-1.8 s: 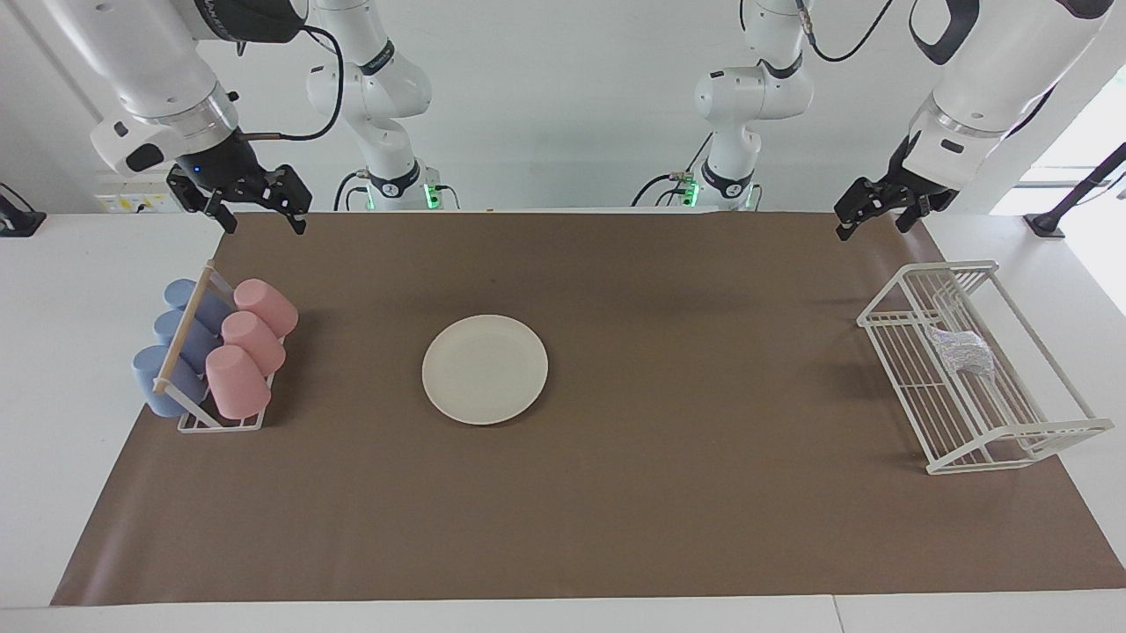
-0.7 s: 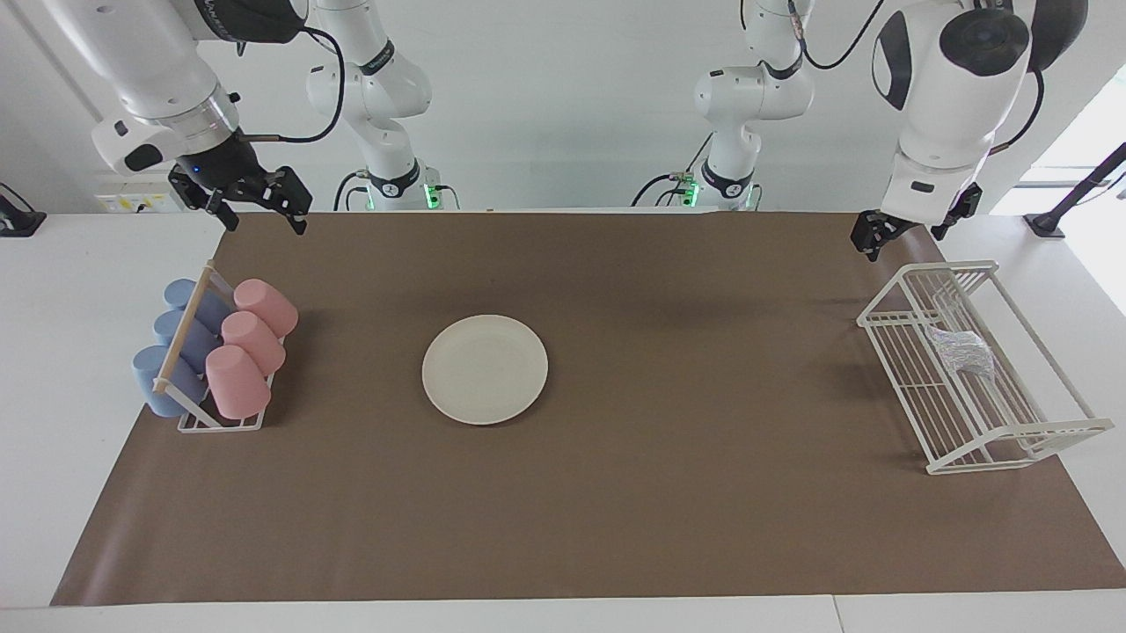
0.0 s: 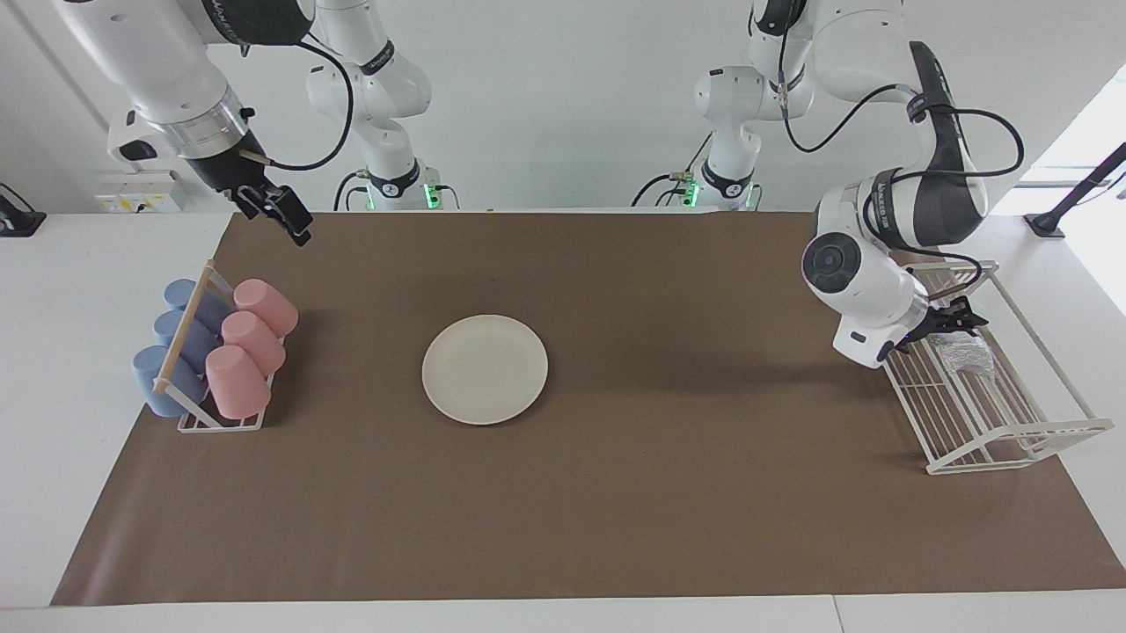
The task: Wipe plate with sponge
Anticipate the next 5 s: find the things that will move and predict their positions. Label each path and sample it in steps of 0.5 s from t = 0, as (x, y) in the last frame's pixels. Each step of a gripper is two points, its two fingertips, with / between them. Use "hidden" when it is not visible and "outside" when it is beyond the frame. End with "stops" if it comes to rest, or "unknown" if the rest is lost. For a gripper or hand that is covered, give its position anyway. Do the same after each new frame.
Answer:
silver mesh sponge: (961, 350) (961, 350) (963, 352) (965, 353) (935, 342) (826, 292) (770, 258) (696, 231) (632, 205) (589, 182) (567, 171)
robot's left gripper: (911, 348)/(973, 330) (933, 365)/(996, 347) (939, 364)/(994, 348) (963, 359)/(969, 357) (922, 353)/(926, 352) (846, 303)/(849, 302) (770, 261)/(772, 261) (718, 233)/(718, 234) (635, 200)/(635, 202) (597, 177)/(597, 180) (582, 173)/(583, 176)
robot's right gripper: (257, 216)/(304, 242) (304, 203)/(324, 245) (345, 199)/(355, 244) (365, 196)/(372, 243) (366, 199)/(371, 246) (366, 199)/(371, 245) (367, 199)/(373, 245) (381, 203)/(395, 245) (441, 194)/(463, 233) (513, 166)/(532, 207) (536, 154)/(546, 198)

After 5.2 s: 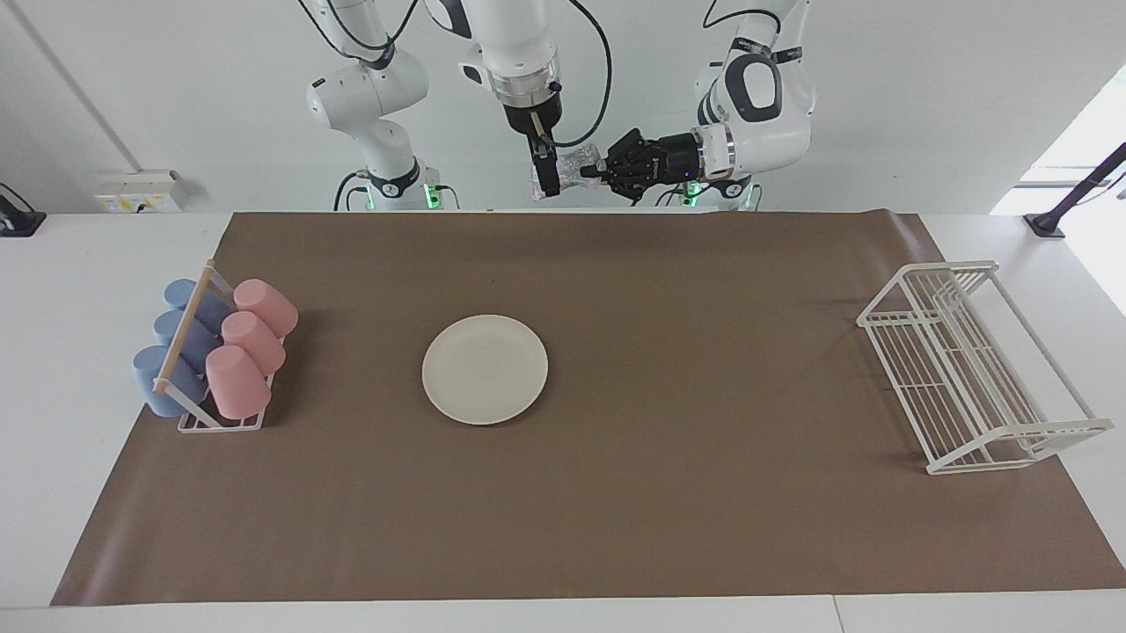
silver mesh sponge: (566, 171) (566, 171) (566, 171) (566, 171) (566, 173) (560, 180) (545, 240) (531, 308) (500, 348) (468, 365) (496, 360)
robot's left gripper: (583, 173)/(583, 176) (583, 173)/(583, 176) (583, 173)/(583, 176) (583, 173)/(583, 176) (582, 173)/(582, 176) (579, 163)/(581, 186) (588, 163)/(593, 202) (599, 191)/(608, 225) (598, 213)/(610, 238) (588, 200)/(600, 229) (612, 197)/(625, 229)
robot's right gripper: (546, 152)/(555, 195) (553, 161)/(562, 201) (561, 152)/(572, 191) (557, 160)/(565, 195) (560, 179)/(562, 185) (557, 183)/(559, 187) (532, 251)/(534, 255) (508, 342)/(510, 345) (507, 354)/(509, 357) (458, 374)/(460, 377) (498, 367)/(499, 370)

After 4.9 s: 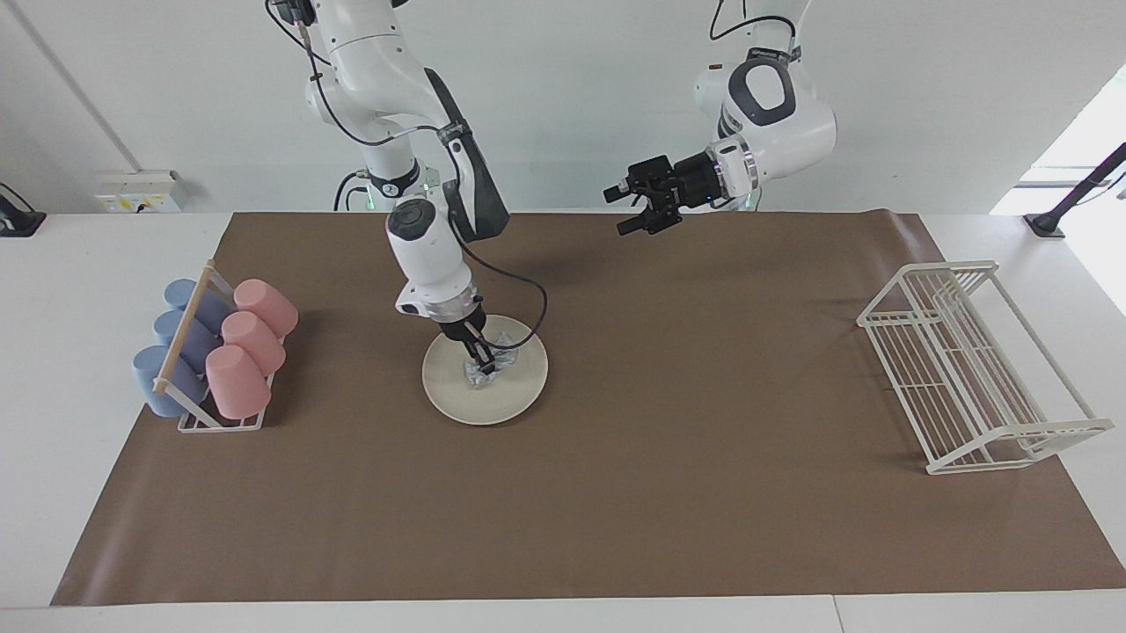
silver mesh sponge: (491, 362) (513, 355) (478, 372) (516, 356) (527, 345) (547, 289) (587, 250) (600, 239) stops
robot's left gripper: (602, 198)/(613, 229) (630, 207)/(648, 236) (634, 216)/(658, 241) (637, 219)/(664, 242) (648, 229)/(678, 248) (653, 236)/(683, 251) (661, 228)/(681, 247) (637, 209)/(653, 241) (606, 217)/(621, 247) (617, 234)/(619, 238) (619, 233)/(620, 236)
robot's right gripper: (480, 371)/(482, 374) (510, 364)/(512, 367) (470, 380)/(472, 384) (509, 365)/(512, 369) (521, 358)/(523, 361) (540, 298)/(542, 302) (596, 246)/(597, 249) (594, 248)/(595, 251) stops

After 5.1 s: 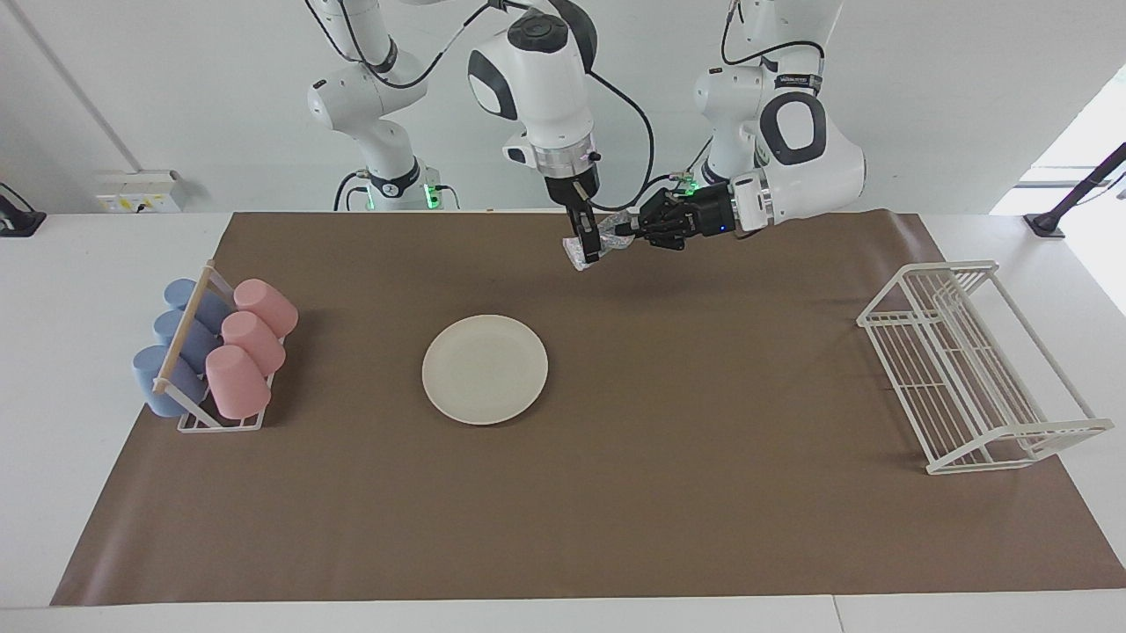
silver mesh sponge: (600, 241) (606, 241) (645, 261) (703, 274) (754, 276) (826, 273) (861, 275) (937, 291) (959, 324) (957, 335) (954, 337)
robot's left gripper: (618, 233)/(619, 235) (624, 237)/(625, 239) (655, 254)/(656, 255) (706, 267)/(708, 267) (767, 265)/(770, 265) (817, 259)/(821, 258) (867, 258)/(871, 256) (916, 286)/(919, 284) (942, 327)/(945, 325) (934, 338)/(937, 336) (930, 344)/(947, 330)
robot's right gripper: (584, 242)/(592, 263) (452, 269)/(487, 294) (306, 282)/(360, 288) (243, 241)/(303, 243) (219, 239)/(279, 241) stops

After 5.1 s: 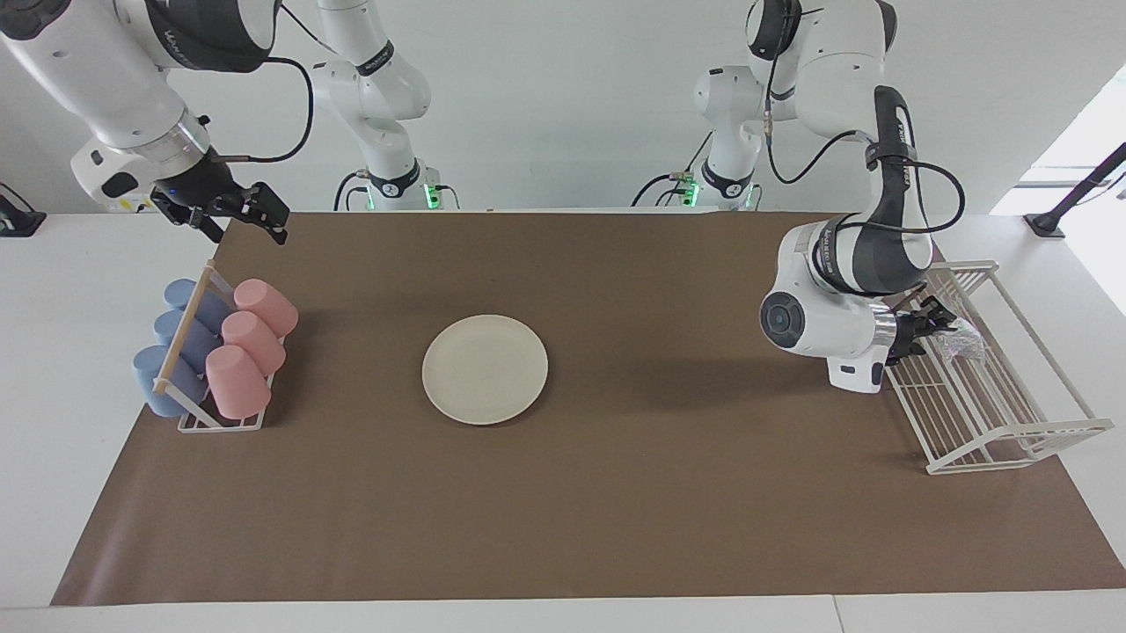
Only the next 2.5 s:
robot's left gripper: (927, 346)/(950, 327) (912, 355)/(958, 319) (899, 332)/(949, 296) (858, 280)/(908, 259) (836, 244)/(887, 234) (826, 224)/(878, 215)

